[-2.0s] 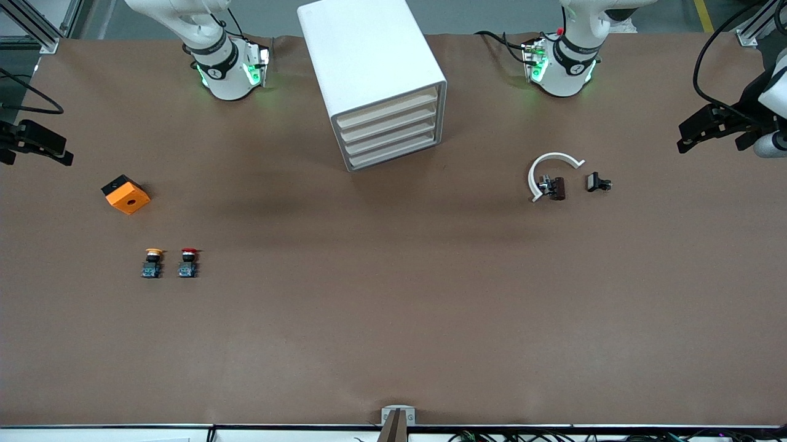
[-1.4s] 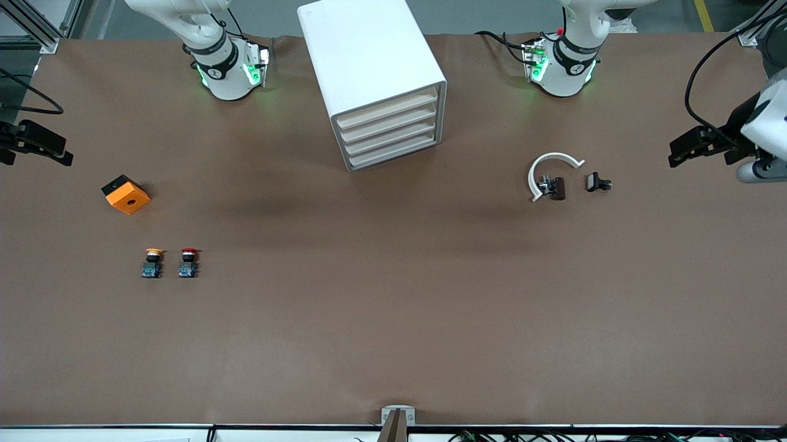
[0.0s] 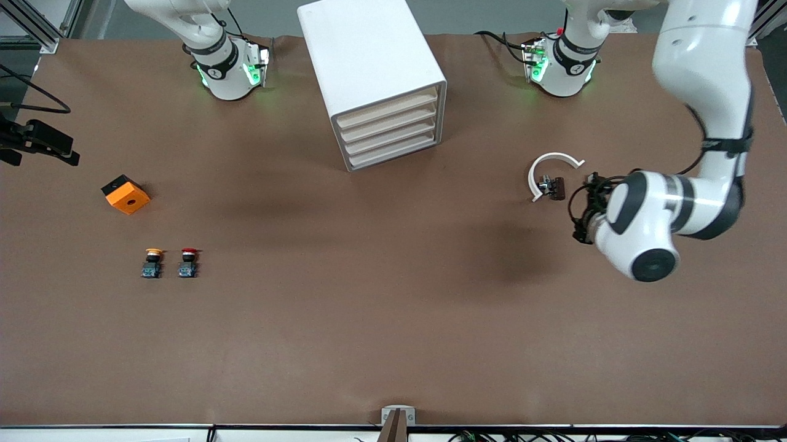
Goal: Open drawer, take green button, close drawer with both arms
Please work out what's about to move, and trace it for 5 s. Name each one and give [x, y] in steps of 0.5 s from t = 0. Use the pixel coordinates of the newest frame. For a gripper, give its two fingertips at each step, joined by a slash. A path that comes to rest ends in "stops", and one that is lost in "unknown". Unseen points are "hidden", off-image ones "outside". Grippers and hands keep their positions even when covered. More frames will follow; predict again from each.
white drawer: [391, 147] [391, 147] [391, 147] [391, 147] [391, 147] [391, 147] [391, 147] [391, 148] [398, 153] [405, 162] [405, 164]
green button: hidden hidden hidden hidden hidden hidden hidden hidden [395, 151] [405, 168] [405, 172]
robot's left gripper: [576, 216]/[587, 184] [517, 201]/[517, 173] [468, 184]/[461, 159] [436, 172]/[430, 153] [412, 150]/[408, 132] [409, 145]/[405, 130] [403, 138]/[401, 130] [406, 142]/[405, 139] [420, 167]/[419, 164] [431, 185]/[430, 182] [445, 203]/[440, 188]
robot's right gripper: [22, 161]/[76, 161] [41, 161]/[94, 162] [86, 153]/[135, 164] [163, 123]/[201, 151] [230, 105]/[261, 138] [264, 113]/[291, 147] [276, 119]/[304, 153] [293, 115]/[323, 146] [329, 121]/[358, 151] [361, 138]/[385, 168] [371, 153]/[394, 180]

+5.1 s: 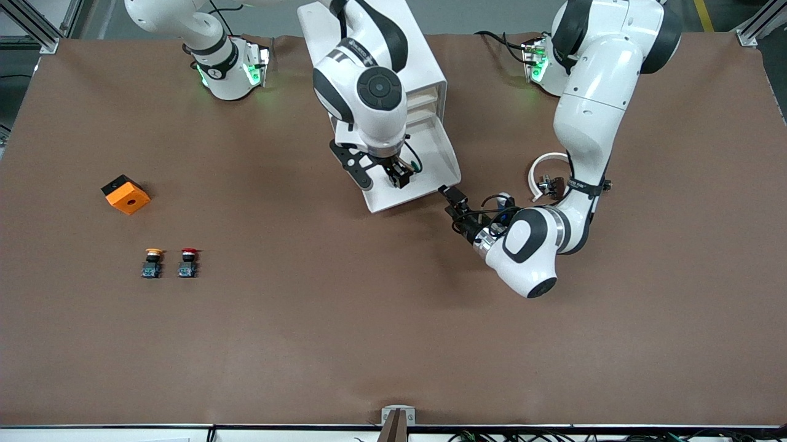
green button: [405, 173] [405, 173] [405, 173] [405, 173] [405, 173] [405, 173] [405, 173] hidden [266, 185] [254, 200] [236, 221]
robot's left gripper: [446, 206]/[440, 188] [472, 242]/[466, 214] [533, 255]/[537, 215] [579, 249]/[606, 217] [589, 234]/[627, 216] [549, 222]/[586, 213] [517, 223]/[552, 215] [479, 223]/[511, 214] [446, 215]/[476, 204] [419, 209]/[449, 197] [398, 187]/[427, 176]
robot's right gripper: [373, 155]/[395, 182] [383, 162]/[404, 188] [383, 164]/[405, 189] [388, 168]/[408, 189] [390, 169]/[407, 188] [395, 175]/[406, 187] [396, 177]/[406, 187] [378, 174]/[388, 185] [293, 180]/[308, 188] [199, 218]/[216, 220] [189, 245]/[205, 245]

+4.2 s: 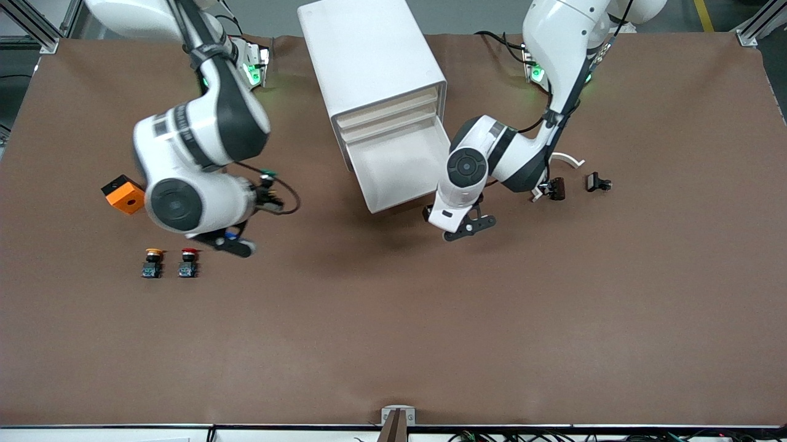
white drawer: [405, 165] [400, 159] [395, 153] [391, 147] stops
green button: [266, 185] [248, 207] [230, 229] [213, 249] [218, 251] stops
robot's left gripper: [435, 217]/[466, 205] [411, 202]/[441, 191] [393, 180]/[422, 169] [381, 162]/[409, 151] [377, 155]/[406, 144] [390, 178]/[418, 164] [456, 224]/[484, 204] [560, 255]/[590, 231] [645, 234]/[677, 208] [676, 202]/[717, 182] [682, 140]/[736, 135]
robot's right gripper: [257, 192]/[274, 198] [186, 231]/[203, 232] [195, 250]/[211, 250] [206, 258]/[220, 258] [211, 259]/[225, 259] [212, 258]/[227, 258] [197, 249]/[227, 250] [160, 220]/[198, 221] [120, 190]/[163, 192] [57, 172]/[103, 176] [35, 150]/[84, 154]

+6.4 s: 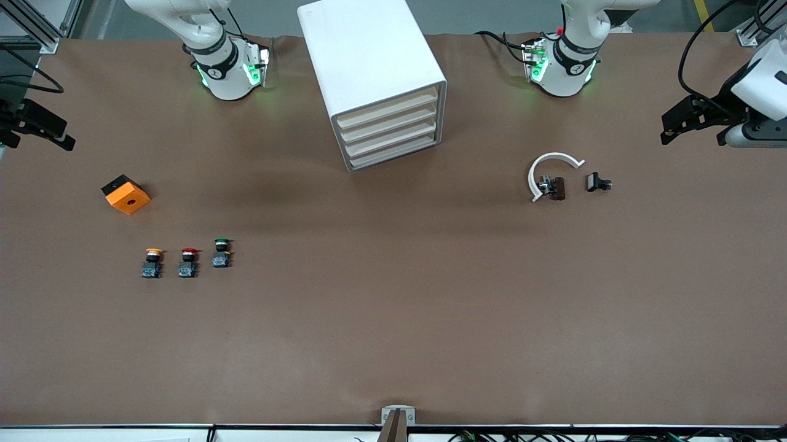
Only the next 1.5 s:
robot's left gripper: [664, 141]/[715, 142] [667, 141]/[718, 141] [671, 143]/[724, 142] [677, 143]/[732, 142]

